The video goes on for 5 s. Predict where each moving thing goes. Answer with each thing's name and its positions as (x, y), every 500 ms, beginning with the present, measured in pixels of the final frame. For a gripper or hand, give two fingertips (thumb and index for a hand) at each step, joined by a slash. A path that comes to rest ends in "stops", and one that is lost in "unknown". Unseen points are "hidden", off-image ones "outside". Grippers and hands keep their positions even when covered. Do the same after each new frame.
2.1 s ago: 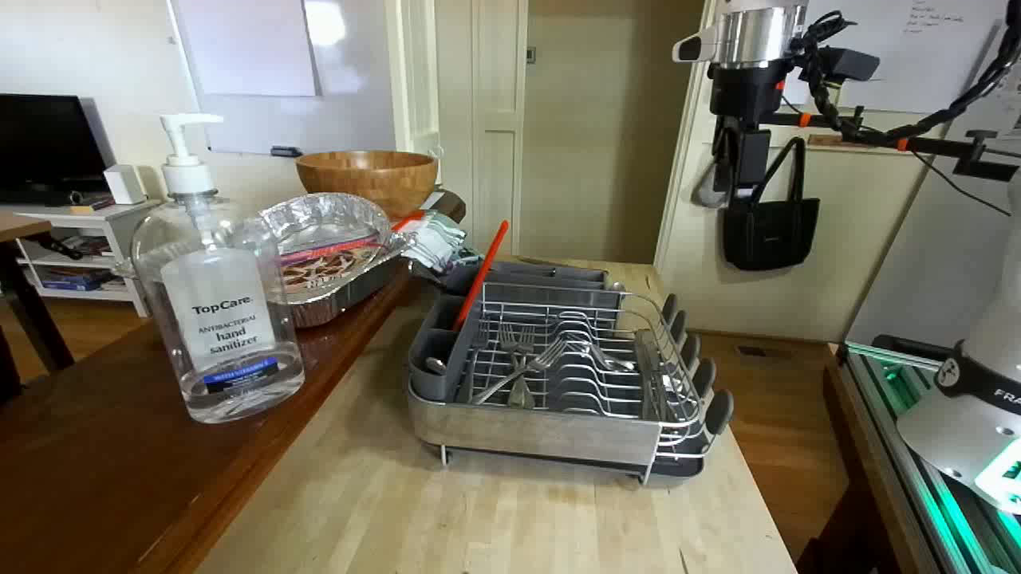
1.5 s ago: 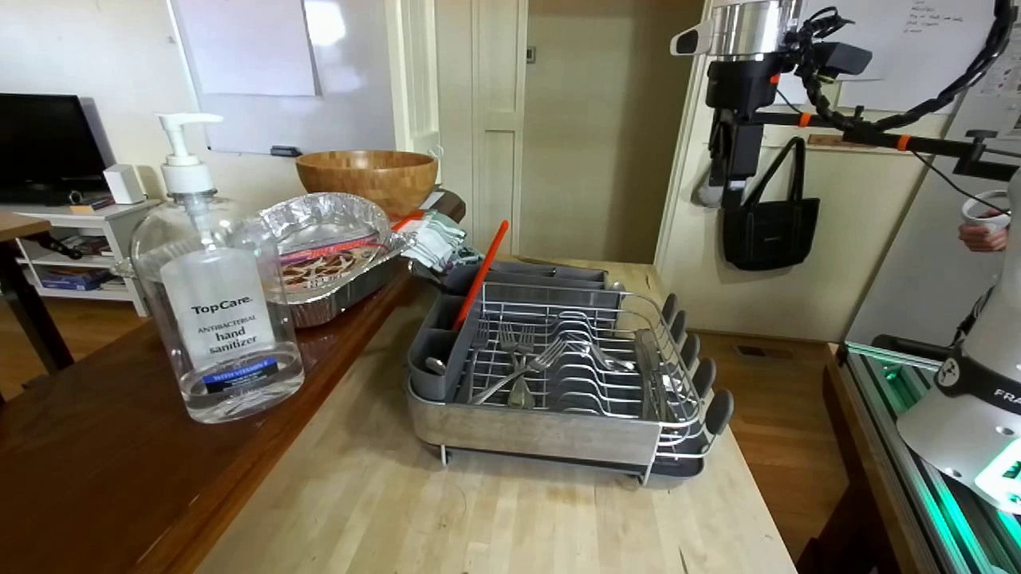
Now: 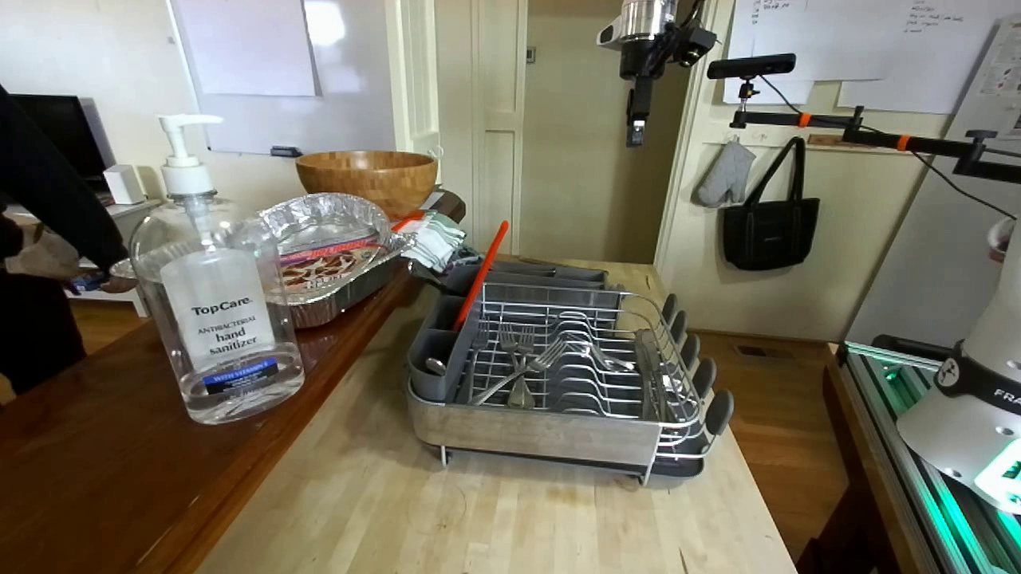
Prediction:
human hand holding controller: (999, 244)/(989, 254) (991, 256)/(979, 265) (933, 279)/(916, 290) (924, 312)/(906, 322) outside outside (984, 236)/(964, 246) outside outside outside (1001, 204)/(988, 211)
gripper: (633, 148)/(637, 147) (625, 147)/(630, 143) (607, 161)/(610, 159) (589, 176)/(593, 183) (582, 193)/(583, 203) (587, 197)/(586, 208) (614, 253)/(610, 265) (600, 259)/(598, 273) (582, 244)/(578, 261) (590, 247)/(584, 262) (591, 249)/(584, 263)

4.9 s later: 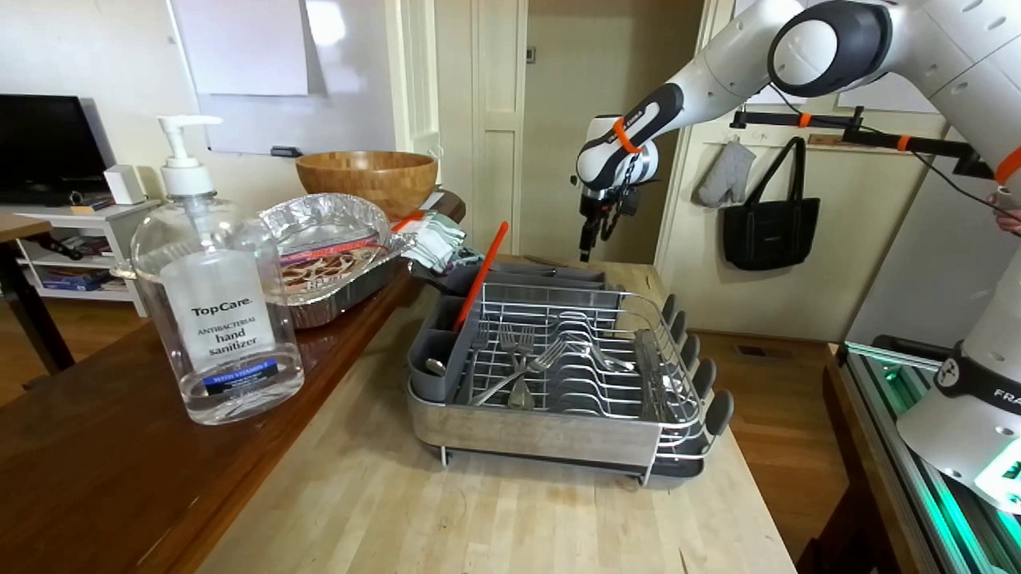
human hand holding controller: (1005, 204)/(994, 212) (992, 203)/(974, 209) (984, 207)/(967, 215) (986, 204)/(968, 212) outside (993, 203)/(978, 209) (995, 207)/(981, 214) (998, 210)/(986, 217) (1001, 212)/(990, 220) outside outside

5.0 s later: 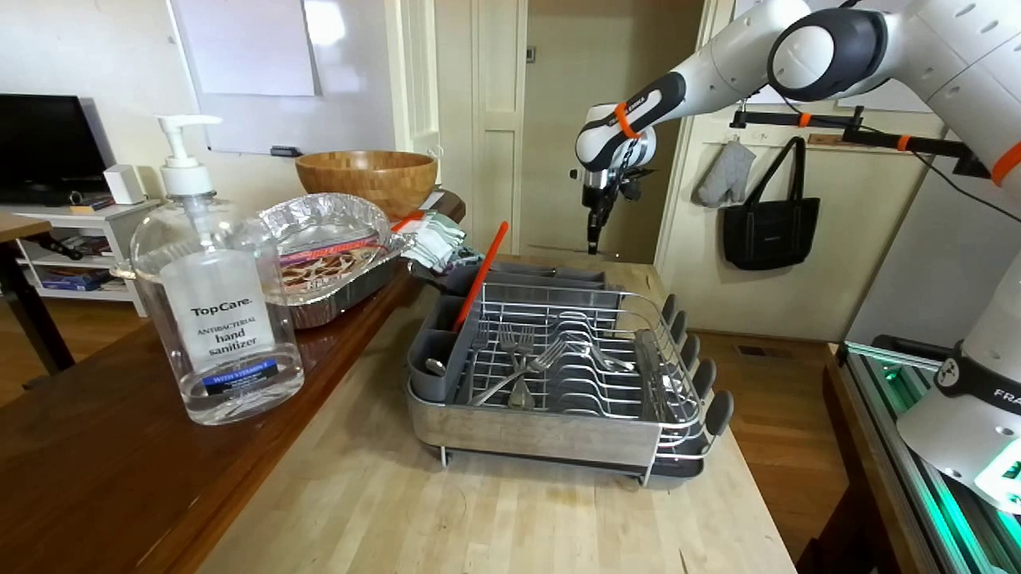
silver table knife: (574, 250) (588, 261) (594, 268) (577, 277) (552, 281) hidden hidden hidden hidden hidden hidden
gripper: (594, 252)/(593, 254) (610, 267)/(611, 269) (615, 270)/(616, 272) (600, 277)/(601, 279) (575, 282)/(575, 284) (561, 286)/(561, 291) (564, 269)/(566, 282) (590, 249)/(607, 261) (604, 244)/(640, 250) (606, 249)/(644, 253) (584, 260)/(630, 263)

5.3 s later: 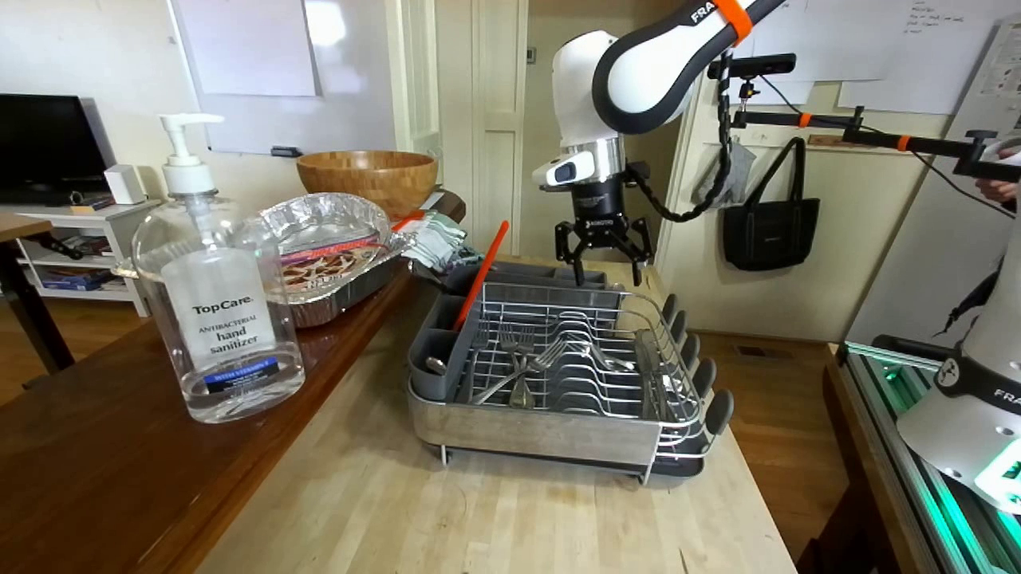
human hand holding controller: (999, 158)/(978, 175) (954, 162)/(936, 173) (949, 163)/(930, 173) (957, 167)/(937, 179) (963, 177)/(943, 189) (958, 185)/(938, 196) (956, 191)/(935, 202) (954, 195)/(933, 207) (954, 196)/(933, 209) (944, 188)/(925, 200) (938, 164)/(920, 175)
gripper: (583, 283)/(635, 283) (608, 321)/(666, 312) (607, 343)/(665, 329) (590, 342)/(647, 330) (582, 337)/(639, 324) (578, 340)/(633, 327) (575, 343)/(630, 331) (578, 348)/(629, 336) (592, 355)/(619, 348) (600, 352)/(603, 351) (593, 345)/(597, 344)

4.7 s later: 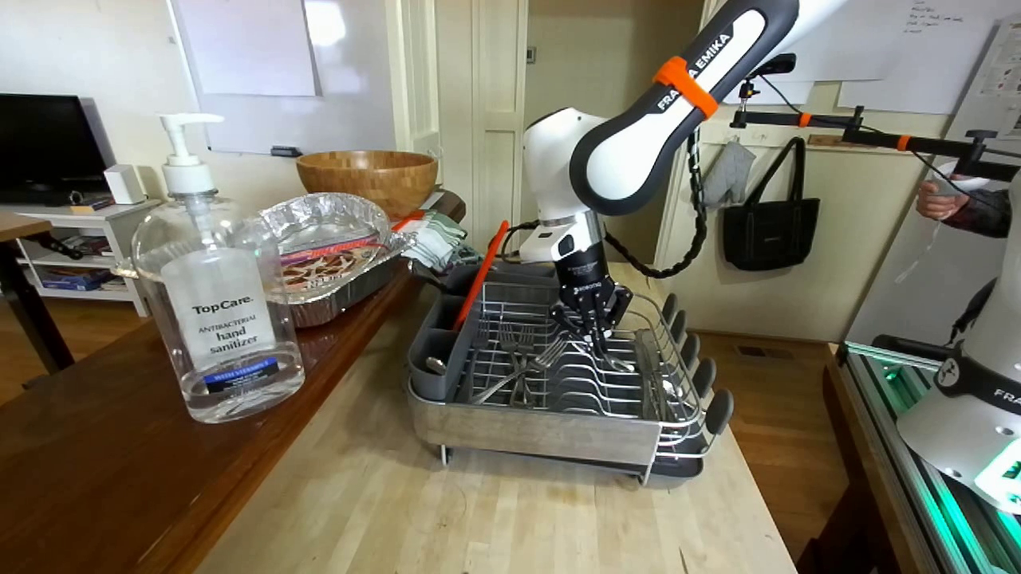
human hand holding controller: (936, 182)/(919, 193) (940, 149)/(922, 159) (944, 116)/(925, 124) (930, 156)/(912, 166) (932, 159)/(913, 167) (956, 190)/(937, 201) (959, 196)/(940, 207) (959, 203)/(938, 215) (956, 203)/(935, 215) (960, 198)/(941, 210) (977, 171)/(958, 183)
gripper: (599, 352)/(603, 351) (568, 320)/(571, 319) (523, 262)/(527, 262) (524, 246)/(537, 247) (529, 258)/(567, 257) (536, 281)/(588, 273) (557, 310)/(605, 295) (546, 319)/(593, 303) (538, 330)/(583, 314) (547, 332)/(566, 325) (550, 328)/(552, 327)

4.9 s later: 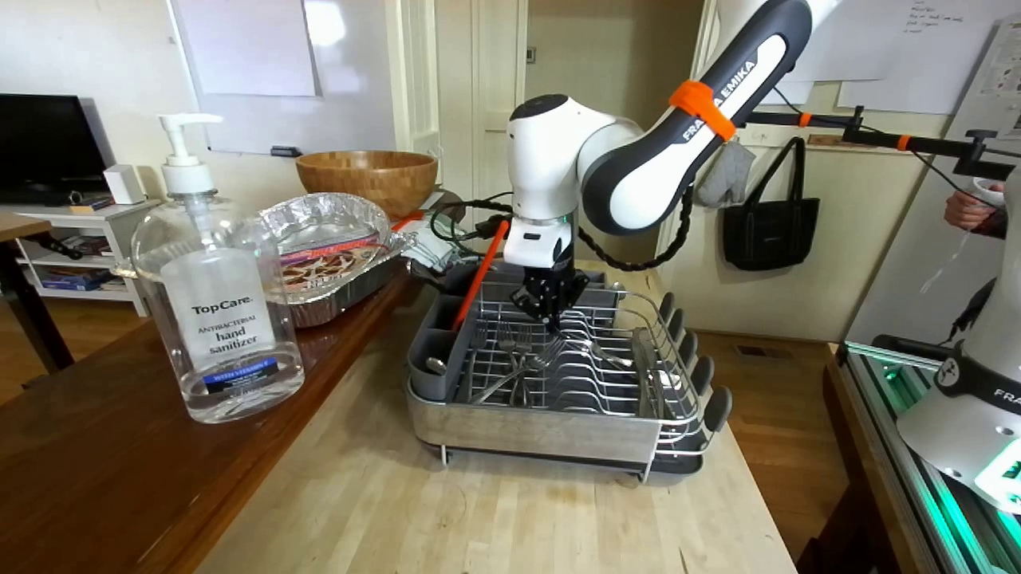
silver fork: (594, 351) (578, 333) (544, 284) (573, 208) (600, 214) (600, 229) (597, 244) (590, 260) (584, 269) (575, 282) hidden
human hand holding controller: (965, 193)/(946, 204) (1005, 115)/(984, 128) (954, 95)/(929, 111) (897, 124)/(878, 134) (893, 176)/(871, 187) (894, 186)/(873, 197) (895, 189)/(874, 199) (896, 193)/(877, 203) (920, 199)/(901, 208) stops
gripper: (551, 329)/(553, 328) (537, 304)/(539, 303) (502, 241)/(504, 241) (536, 170)/(538, 169) (564, 177)/(566, 176) (568, 211)/(569, 210) (561, 232)/(562, 231) (549, 248)/(550, 247) (542, 258)/(544, 256) (537, 277)/(539, 276) (529, 279)/(530, 278)

